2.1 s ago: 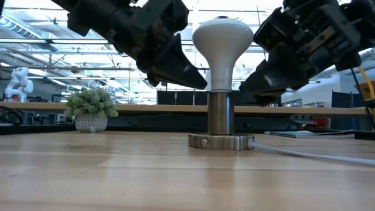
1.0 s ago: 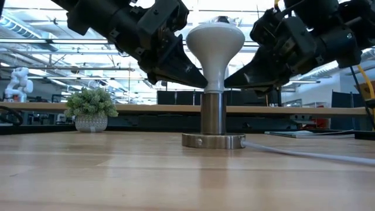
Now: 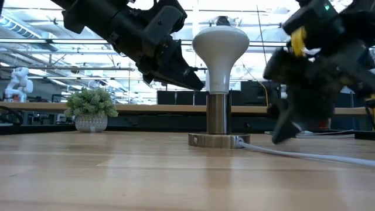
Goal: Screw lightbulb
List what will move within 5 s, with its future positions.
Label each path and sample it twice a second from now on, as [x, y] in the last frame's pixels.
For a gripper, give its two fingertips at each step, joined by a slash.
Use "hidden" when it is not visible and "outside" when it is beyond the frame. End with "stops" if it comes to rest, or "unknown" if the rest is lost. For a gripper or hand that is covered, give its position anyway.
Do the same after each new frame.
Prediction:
white light bulb: [220, 56] [220, 56] [220, 56] [221, 56] [222, 56] [228, 56] [234, 52] [242, 43] [242, 43] [241, 43] [236, 46]
metal lamp base with cord: [219, 125] [219, 125] [219, 125] [219, 125] [220, 125] [227, 125] [236, 125] [242, 126] [242, 126] [241, 126] [236, 126]
robot's left gripper: [201, 86]/[201, 86] [201, 88]/[201, 88] [200, 88]/[200, 88] [201, 90]/[201, 90] [214, 84]/[214, 84] [224, 91]/[224, 91] [226, 88]/[226, 88] [226, 87]/[226, 87] [225, 81]/[225, 81] [223, 85]/[223, 85] [216, 98]/[216, 98]
robot's right gripper: [273, 143]/[273, 143] [306, 127]/[306, 127] [282, 80]/[282, 80] [260, 88]/[259, 90] [227, 84]/[227, 84] [227, 90]/[227, 90] [243, 87]/[243, 87] [266, 78]/[266, 78] [266, 86]/[266, 86] [259, 107]/[259, 107] [231, 125]/[231, 125]

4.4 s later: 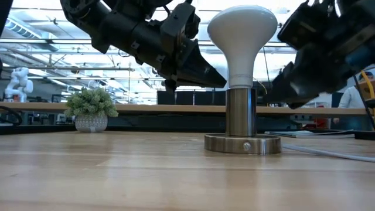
white light bulb: [242, 43] [237, 45] [232, 48] [227, 50] [227, 50] [223, 61] [223, 61] [226, 61] [229, 52] [233, 36] [241, 23]
metal lamp base with cord: [242, 126] [237, 126] [232, 126] [227, 125] [227, 125] [222, 125] [222, 125] [225, 125] [234, 124] [245, 124] [244, 128]
robot's left gripper: [224, 83]/[224, 83] [217, 96]/[217, 96] [213, 102]/[213, 102] [224, 87]/[224, 87] [224, 87]/[224, 87] [219, 93]/[219, 93] [219, 94]/[219, 94] [223, 87]/[223, 87] [223, 87]/[223, 87] [219, 84]/[219, 84] [220, 90]/[220, 90]
robot's right gripper: [263, 102]/[263, 102] [234, 121]/[234, 121] [241, 123]/[241, 123] [247, 76]/[247, 76] [231, 69]/[231, 69] [222, 85]/[222, 85] [228, 89]/[228, 89] [229, 94]/[229, 94] [232, 97]/[232, 97] [235, 100]/[235, 100] [245, 102]/[245, 102]

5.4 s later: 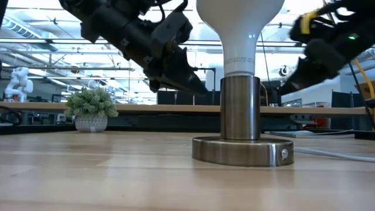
white light bulb: [240, 23] [239, 23] [239, 23] [239, 23] [207, 42] [194, 52] [193, 53] [193, 52] [202, 52] [203, 49] [203, 49]
metal lamp base with cord: [242, 128] [242, 128] [242, 128] [242, 128] [206, 126] [193, 125] [191, 125] [191, 125] [200, 125] stops
robot's left gripper: [205, 93]/[205, 93] [202, 84]/[202, 84] [201, 90]/[201, 90] [183, 107]/[183, 107] [143, 128]/[143, 128] [146, 124]/[146, 124] [142, 71]/[142, 71] [167, 116]/[167, 116] [171, 142]/[171, 142] [182, 88]/[182, 88] [179, 71]/[175, 61]
robot's right gripper: [277, 94]/[277, 94] [309, 76]/[309, 76] [300, 101]/[300, 101] [262, 103]/[262, 103] [204, 131]/[204, 131] [182, 100]/[182, 100] [242, 75]/[242, 75] [250, 87]/[250, 87] [249, 87]/[249, 87] [250, 88]/[250, 88] [244, 79]/[244, 79]

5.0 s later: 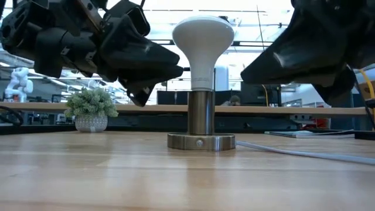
white light bulb: [203, 49] [203, 49] [203, 49] [203, 49] [204, 50] [205, 51] [205, 51] [208, 50] [217, 46] [221, 45] [221, 46]
metal lamp base with cord: [202, 125] [202, 125] [202, 125] [202, 125] [203, 125] [204, 125] [204, 125] [207, 126] [216, 126] [220, 126] [221, 126]
robot's left gripper: [179, 71]/[175, 61] [185, 77]/[181, 63] [189, 71]/[186, 56] [189, 72]/[187, 57] [190, 76]/[190, 61] [185, 86]/[184, 61] [185, 88]/[183, 57] [177, 113]/[177, 101] [188, 116]/[189, 109] [209, 120]/[215, 117] [219, 124]/[227, 121]

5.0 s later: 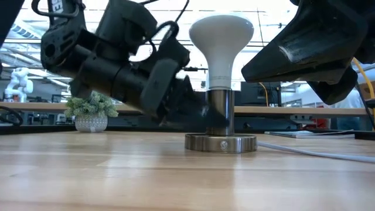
white light bulb: [221, 46] [224, 46] [224, 47] [219, 51] [211, 46] [209, 23] [209, 7] [213, 3] [226, 1] hidden hidden
metal lamp base with cord: [221, 126] [224, 126] [224, 126] [219, 124] [214, 115] [217, 92] [220, 72] [228, 57] [243, 41] [250, 31] [265, 19]
robot's left gripper: [219, 124]/[227, 121] [223, 130]/[229, 130] [223, 130]/[228, 130] [218, 127]/[225, 128] [211, 122]/[222, 121] [214, 108]/[224, 106] [216, 84]/[225, 78] [226, 63]/[237, 53] [238, 46]/[251, 34] [245, 36]/[256, 21] [260, 21]/outside
robot's right gripper: [244, 76]/[244, 76] [244, 76]/[244, 76] [229, 83]/[229, 83] [265, 96]/[265, 96] [268, 86]/[268, 86] [232, 71]/[235, 72] [230, 17]/[238, 26] [216, 7]/[228, 17] outside/[225, 8] outside outside

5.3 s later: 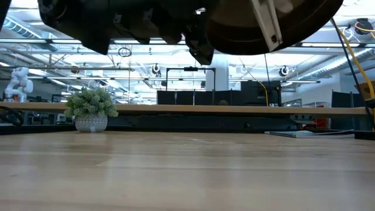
white light bulb: hidden hidden [300, 19] [295, 32] [289, 72] [283, 114] [281, 116] [284, 120] [286, 122] stops
metal lamp base with cord: [271, 12] [265, 29] [247, 74] [220, 108] [209, 112] [210, 115] [214, 125] [215, 125] [219, 125] [224, 125] [224, 125]
robot's left gripper: [265, 1]/outside outside [248, 88]/[248, 75] [214, 105]/[219, 101] [207, 116]/[213, 113] [207, 116]/[214, 112] [206, 118]/[216, 111] [206, 119]/[216, 111] [214, 104]/[221, 92] [165, 75]/[161, 64] [122, 66]/[108, 46]
robot's right gripper: outside outside outside/[271, 6] [305, 47]/[310, 52] [301, 105]/[310, 107] [293, 126]/[301, 125] [292, 129]/[298, 126] [290, 129]/[298, 126] [285, 82]/[295, 87] [307, 43]/[307, 54] [331, 51]/[326, 57]

